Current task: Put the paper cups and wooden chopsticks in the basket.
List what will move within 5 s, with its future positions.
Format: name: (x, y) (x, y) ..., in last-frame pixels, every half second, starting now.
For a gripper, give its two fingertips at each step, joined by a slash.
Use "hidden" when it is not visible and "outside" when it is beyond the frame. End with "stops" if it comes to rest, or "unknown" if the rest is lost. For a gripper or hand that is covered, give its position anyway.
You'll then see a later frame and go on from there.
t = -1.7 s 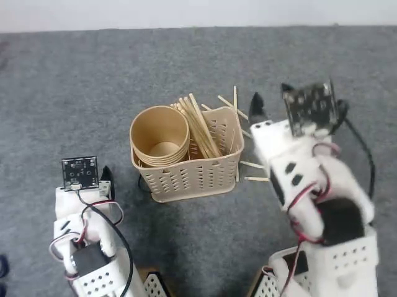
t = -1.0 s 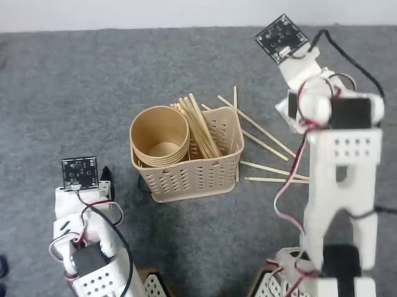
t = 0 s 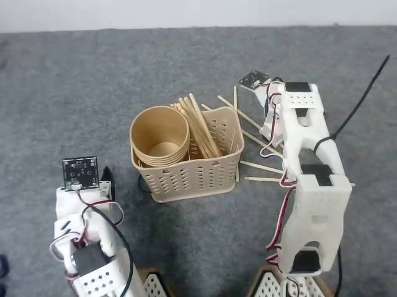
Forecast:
wooden chopstick: (259, 127) (258, 129) (267, 106) (266, 79) (253, 69) (233, 79) (207, 98) (219, 117) (230, 135) (236, 145) (234, 142)
right gripper: (264, 139)/(277, 128) (264, 139)/(271, 133) (272, 115)/(277, 111) (266, 85)/(272, 81) (250, 71)/(258, 70) (231, 87)/(239, 86) (208, 117)/(216, 115) (230, 111)/(244, 107) (252, 106)/(272, 100) (266, 106)/(289, 98) (269, 113)/(289, 103)

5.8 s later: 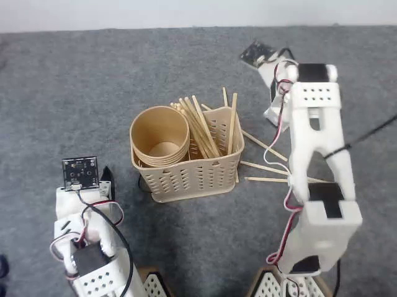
wooden chopstick: (244, 132) (244, 132) (244, 133) (244, 134) (252, 118) (266, 84) (270, 70) (247, 84) (215, 102) (218, 128) (225, 134)
wooden chopstick: (231, 135) (231, 135) (231, 135) (231, 135) (227, 132) (221, 135) stops
right gripper: (274, 126)/(290, 112) (261, 143)/(273, 130) (257, 146)/(265, 137) (256, 146)/(261, 141) (260, 127)/(265, 123) (270, 90)/(275, 86) (267, 73)/(275, 70) (246, 94)/(255, 92) (218, 120)/(225, 118) (213, 126)/(230, 116) (227, 123)/(248, 112)

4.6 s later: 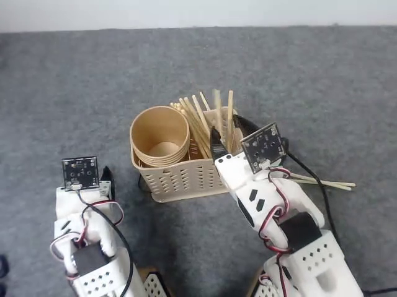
wooden chopstick: (230, 135) (230, 135) (230, 135) (230, 135) (230, 135) (230, 135) (227, 135) (216, 138) (210, 139) stops
wooden chopstick: (221, 134) (225, 134) (225, 134) (225, 134) (225, 134) (225, 134) (222, 134) (211, 137) (206, 138) stops
left gripper: (97, 167)/(106, 166) (97, 167)/(106, 166) (97, 167)/(106, 166) (97, 167)/(106, 166) (97, 167)/(106, 166) (97, 167)/(106, 166) (97, 167)/(106, 166) (93, 166)/(104, 163) (77, 147)/(101, 143) (69, 119)/(109, 116) (109, 101)/(147, 108)
right gripper: (213, 126)/(233, 114) (241, 120)/(264, 109) (292, 114)/(317, 102) (302, 127)/(322, 110) (295, 146)/(307, 129) (288, 166)/(292, 147) (291, 163)/(296, 145) (294, 153)/(303, 135) (299, 154)/(314, 136) (306, 164)/(323, 146) (302, 170)/(320, 153)

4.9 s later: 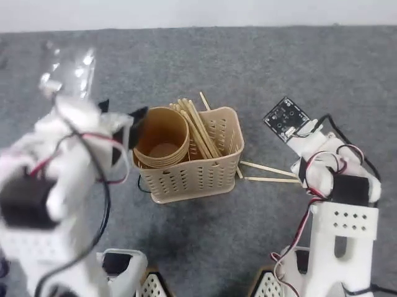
beige plastic basket: (189, 155) (189, 155) (186, 157) (182, 155) (176, 150) (171, 145) (169, 146) (170, 148) (159, 144) (139, 143) (136, 140)
stack of brown paper cups: (160, 140) (160, 140) (157, 144) (151, 142) (144, 133) (137, 125) (134, 126) (136, 129) (120, 127) (103, 127) (103, 118)
bundle of wooden chopsticks: (200, 134) (200, 134) (198, 137) (193, 136) (187, 131) (182, 125) (180, 128) (183, 131) (169, 126) (151, 129) (150, 123)
wooden chopstick: (210, 139) (210, 139) (207, 141) (201, 139) (195, 134) (189, 128) (185, 131) (189, 133) (174, 129) (157, 131) (156, 125)
wooden chopstick: (206, 138) (206, 138) (203, 140) (198, 139) (191, 134) (185, 128) (182, 131) (185, 133) (172, 129) (154, 131) (153, 125)
left gripper: (108, 100)/(148, 108) (112, 108)/(144, 110) (125, 140)/(147, 142) (125, 143)/(135, 144) (119, 134)/(129, 135) (113, 125)/(123, 126) (114, 129)/(123, 131) (115, 130)/(125, 131) (99, 128)/(109, 129) (82, 128)/(91, 129) (79, 120)/(107, 121)

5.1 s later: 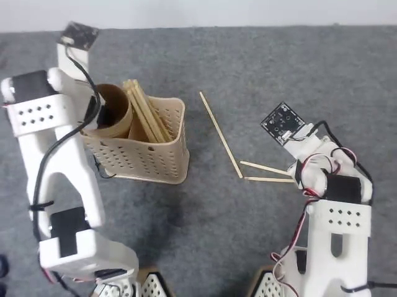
left gripper: (79, 118)/(112, 119) (77, 105)/(110, 104) (35, 81)/(78, 77) (0, 92)/(59, 79) (17, 127)/(80, 111) (57, 151)/(105, 142) (91, 170)/(120, 168) (86, 178)/(108, 175) (79, 177)/(102, 172) (76, 174)/(102, 167) (73, 170)/(102, 161)
right gripper: (300, 173)/(318, 156) (300, 173)/(318, 156) (298, 170)/(316, 154) (293, 158)/(313, 144) (278, 134)/(301, 122) (253, 111)/(278, 99) (228, 111)/(252, 100) (217, 133)/(237, 122) (215, 142)/(232, 132) (216, 142)/(229, 135) (218, 142)/(227, 136)

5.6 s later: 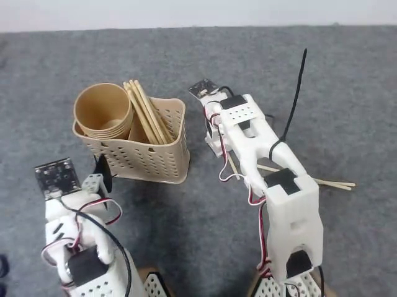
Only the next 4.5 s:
beige plastic basket: (136, 140) (136, 140) (136, 140) (136, 140) (136, 140) (136, 140) (136, 141) (136, 145) (137, 148) (132, 145)
stack of brown paper cups: (104, 115) (104, 115) (104, 115) (104, 115) (104, 115) (104, 115) (103, 117) (105, 125) (108, 131) (101, 125)
bundle of wooden chopsticks: (151, 121) (151, 121) (151, 121) (151, 121) (151, 121) (151, 121) (150, 122) (149, 129) (149, 136) (146, 129)
wooden chopstick: (157, 124) (157, 124) (157, 124) (157, 124) (157, 124) (157, 124) (156, 125) (155, 130) (153, 134) (151, 127)
wooden chopstick: (154, 124) (154, 124) (154, 124) (154, 124) (154, 124) (154, 124) (153, 125) (152, 130) (151, 135) (148, 129)
wooden chopstick: (220, 135) (220, 115) (219, 94) (179, 86) (141, 84) (136, 91) (153, 110) (157, 129) (158, 134) (165, 126)
left gripper: (69, 165)/(102, 153) (54, 158)/(93, 145) (39, 151)/(84, 136) (44, 113)/(91, 102) (49, 94)/(91, 86) (53, 114)/(84, 106) (60, 130)/(90, 122) (67, 139)/(101, 127) (76, 133)/(115, 121) (60, 103)/(100, 90)
right gripper: (220, 141)/(225, 139) (220, 123)/(226, 120) (221, 105)/(227, 101) (180, 95)/(186, 91) (143, 96)/(150, 91) (142, 106)/(153, 98) (169, 100)/(189, 86) (211, 89)/(234, 74) (251, 100)/(274, 83) (252, 110)/(274, 93)

